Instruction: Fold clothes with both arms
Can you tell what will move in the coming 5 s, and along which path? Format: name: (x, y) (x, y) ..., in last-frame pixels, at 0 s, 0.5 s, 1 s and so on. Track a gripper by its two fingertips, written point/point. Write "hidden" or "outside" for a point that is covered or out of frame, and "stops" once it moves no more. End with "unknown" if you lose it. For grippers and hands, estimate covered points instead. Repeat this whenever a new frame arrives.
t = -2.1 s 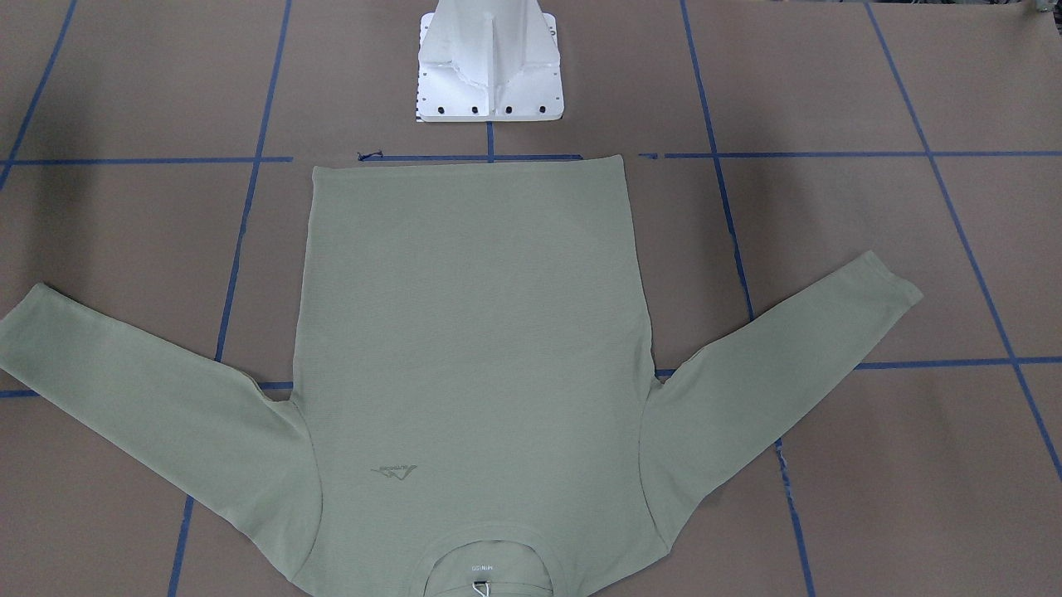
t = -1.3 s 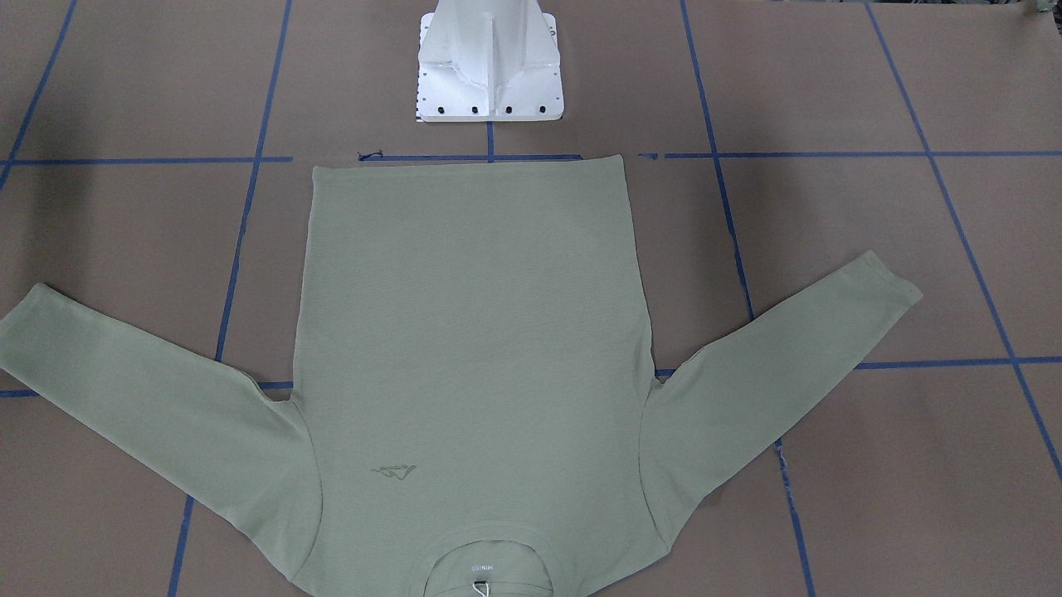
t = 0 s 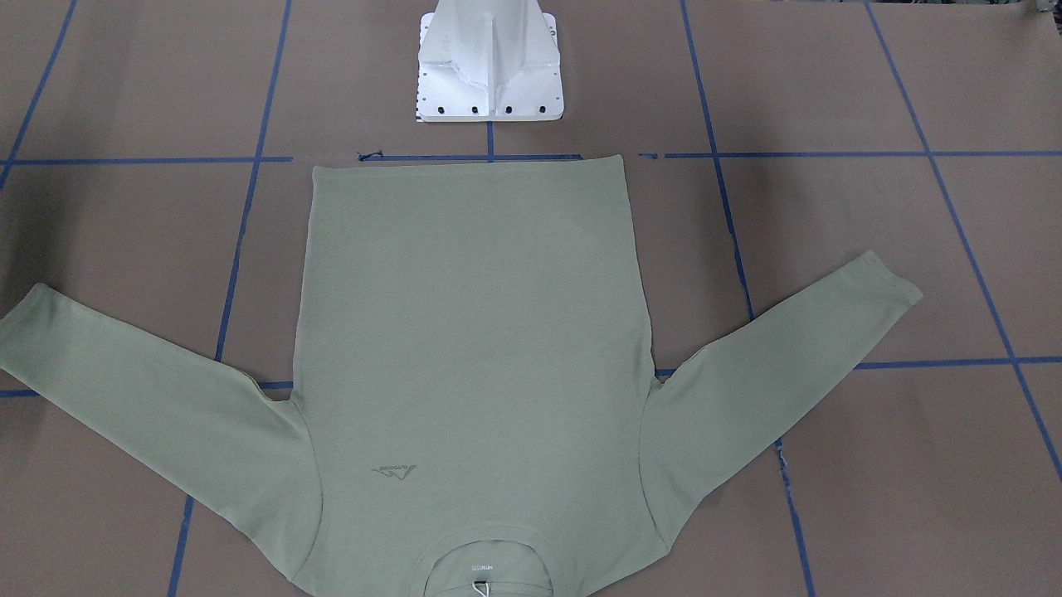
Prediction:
green long-sleeve shirt: (468, 390) (468, 390) (468, 390) (468, 390) (468, 390) (479, 390) (498, 389) (513, 387) (524, 385) stops
robot's left gripper: outside outside outside outside outside outside outside outside outside outside outside/(1030, 212)
robot's right gripper: outside (1, 346)/outside (7, 347)/outside (1, 346)/outside outside (51, 337)/(49, 336) (285, 330)/(284, 329) (565, 328)/(563, 328) (667, 328)/(665, 328) (695, 345)/(670, 344) (696, 339)/(629, 337)

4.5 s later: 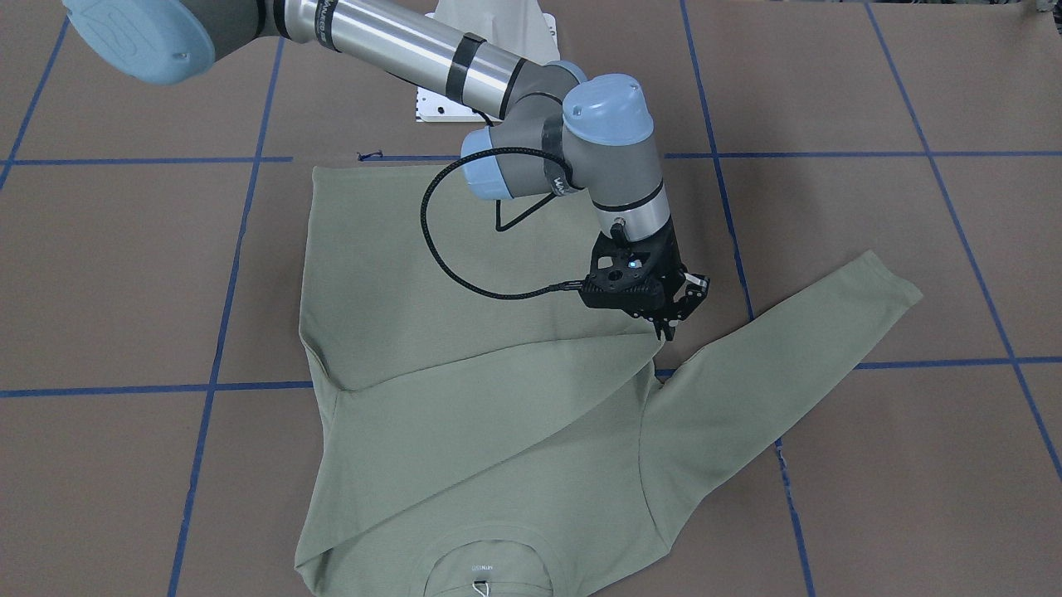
green long-sleeve shirt: (524, 385) (524, 385) (524, 385) (524, 385) (524, 385) (524, 385) (523, 385) (515, 386) (507, 388) (496, 385) (485, 382)
robot's left gripper: outside outside/(1031, 207) (1020, 297)/(974, 284) (963, 304)/(926, 294) (937, 301)/(907, 292) (924, 299)/(899, 292) (909, 297)/(904, 295) (876, 288)/(876, 288) (738, 288)/(737, 288) (436, 348)/(435, 348) (316, 355)/(313, 355)
robot's right gripper: (693, 345)/(670, 344) (700, 340)/(635, 337) (571, 332)/(511, 327) (498, 313)/(442, 310) (491, 306)/(435, 304) (490, 306)/(434, 304) (490, 304)/(435, 302) (462, 288)/(408, 288) (298, 297)/(246, 296) (126, 296)/(73, 297) (104, 297)/(52, 297)

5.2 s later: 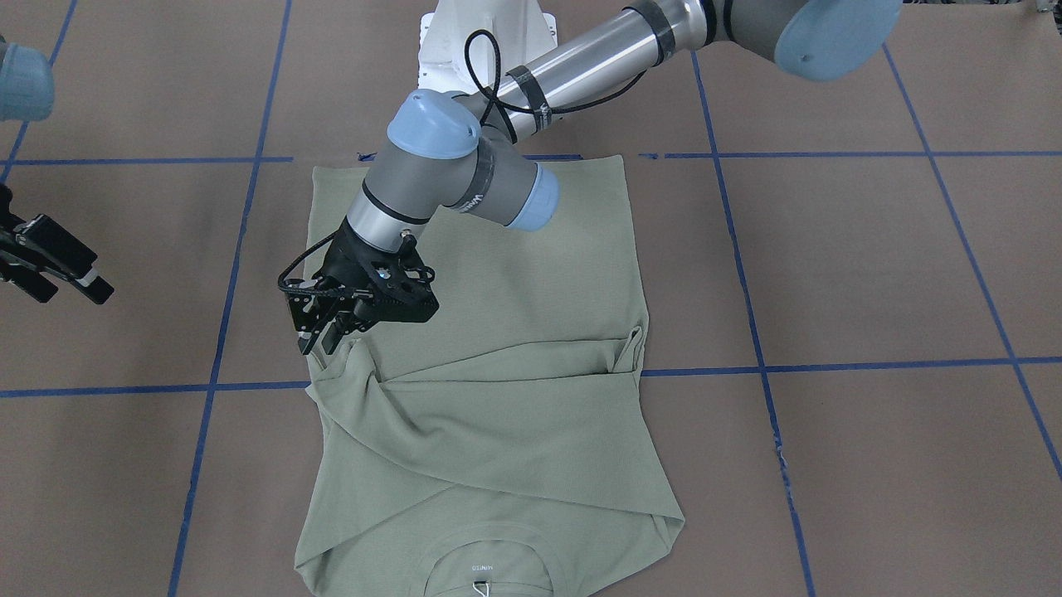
robot's left gripper: (321, 351)/(308, 351) (374, 324)/(313, 316) (494, 332)/(439, 323) (571, 314)/(520, 301) (578, 307)/(526, 291) (579, 308)/(528, 293) (583, 310)/(532, 294) (596, 312)/(546, 298) (598, 312)/(548, 298) (600, 305)/(551, 290) (606, 248)/(564, 239)
robot's right gripper: (104, 299)/(51, 298) (126, 297)/(74, 296) (267, 259)/(221, 253) (342, 199)/(301, 194) (355, 180)/(322, 172) (341, 175)/(310, 166) (334, 175)/(306, 166) (335, 175)/(310, 167) (331, 179)/(309, 171) (323, 176)/(321, 175) (329, 164)/(329, 163)

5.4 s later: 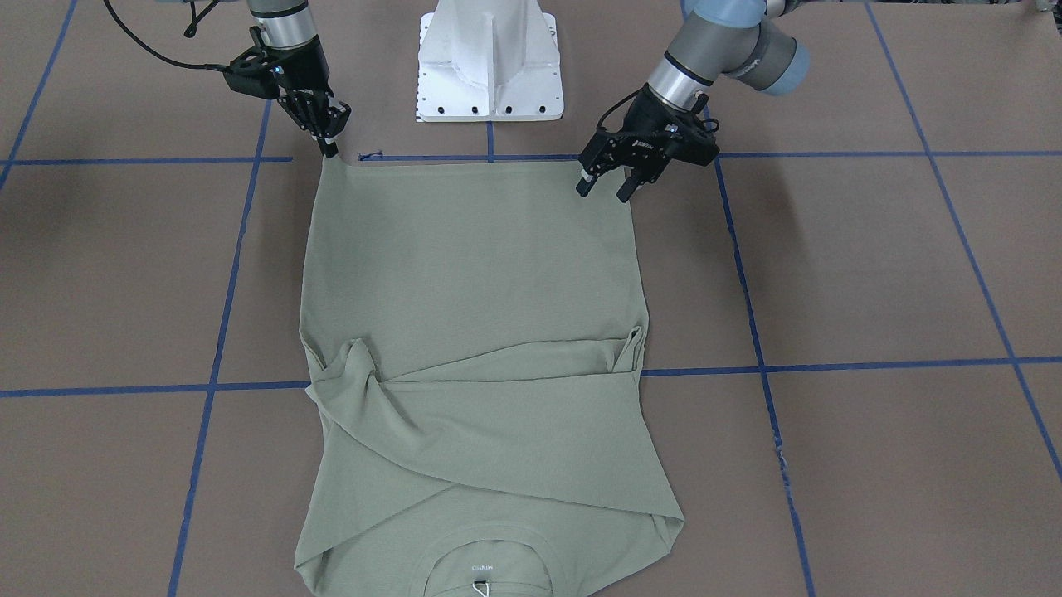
green long-sleeve shirt: (481, 381) (481, 381) (481, 381) (481, 381) (481, 381) (484, 381) (489, 380) (495, 378) (496, 384) (496, 391) (496, 399)
robot's left gripper: (624, 185)/(586, 181) (625, 158)/(587, 161) (624, 160)/(592, 165) (616, 161)/(597, 165) (604, 147)/(603, 147) (601, 88)/(600, 88) (597, 78)/(596, 78) (610, 198)/(609, 198) (663, 318)/(662, 318) (697, 401)/(695, 402) (682, 424)/(680, 424)
robot's right gripper: (333, 158)/(332, 158) (336, 156)/(335, 156) (336, 154)/(335, 154) (335, 154)/(333, 154) (336, 152)/(335, 152) (335, 112)/(334, 111) (336, 114)/(335, 113) (348, 227)/(346, 226) (308, 368)/(306, 368) (300, 469)/(299, 469) (306, 482)/(305, 481)

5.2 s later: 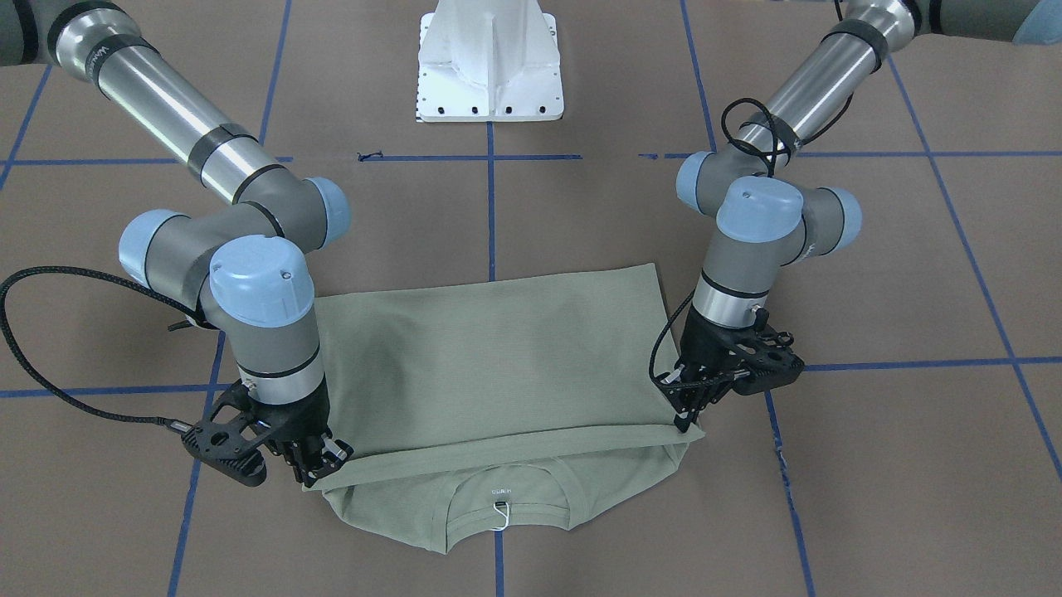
green long-sleeve shirt: (496, 401) (496, 401) (496, 401) (496, 401) (493, 397) (464, 350) (434, 303) (420, 275) (416, 261) (413, 247) (415, 250)
robot's left gripper: (683, 427)/(682, 428) (693, 426)/(675, 431) (687, 420)/(669, 424) (687, 420)/(669, 424) (688, 420)/(669, 424) (688, 418)/(670, 422) (642, 356)/(622, 358) (607, 276)/(580, 275) (599, 237)/(575, 241) (598, 231)/(576, 237) (595, 250)/(595, 250)
robot's right gripper: (309, 483)/(305, 481) (337, 481)/(307, 466) (339, 367)/(308, 352) (331, 327)/(301, 308) (329, 320)/(308, 305) (321, 301)/(319, 300) (329, 170)/(328, 169) (341, 69)/(340, 69) (350, 73)/(335, 65) (360, 89)/(319, 67) (359, 95)/(318, 73)

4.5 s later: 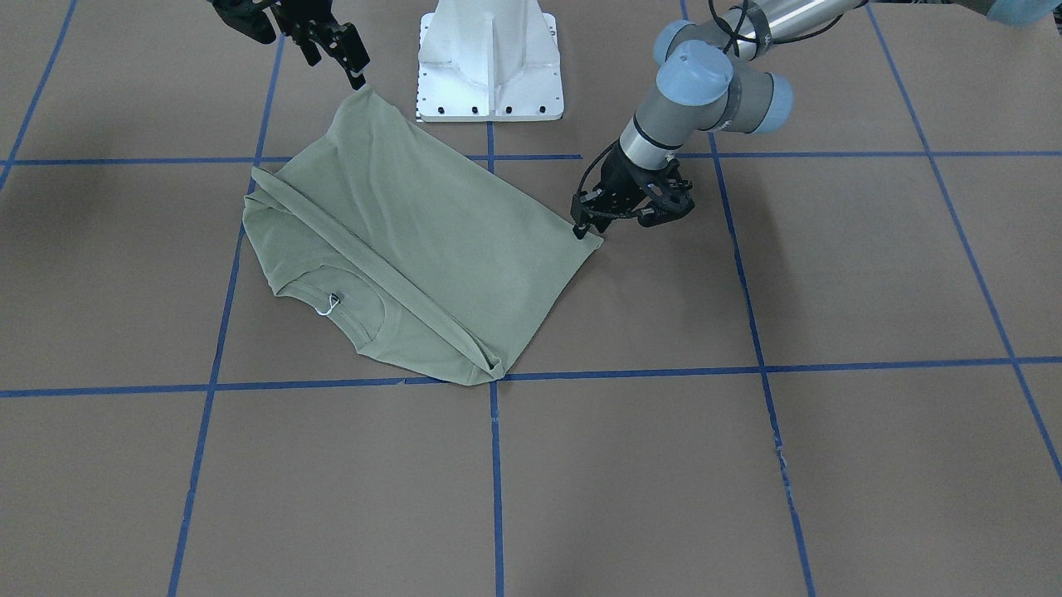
green long-sleeve shirt: (413, 247) (415, 250) (450, 286) (483, 322) (494, 338) (505, 354) (511, 363) stops
robot's left gripper: (599, 231)/(576, 237) (595, 248)/(593, 248) (642, 314)/(642, 314) (641, 433)/(641, 433) (643, 496)/(642, 496) (657, 439)/(628, 442) (675, 401)/(640, 403) (683, 398)/(649, 400) stops
robot's right gripper: (360, 89)/(319, 67) (359, 94)/(318, 72) (365, 97)/(325, 76) (372, 123)/(334, 102) (379, 139)/(341, 117) (420, 178)/(375, 160) (448, 195)/(395, 190) (441, 202)/(429, 205) (459, 208)/(444, 213) (462, 211)/(443, 217) (454, 214)/(453, 214)

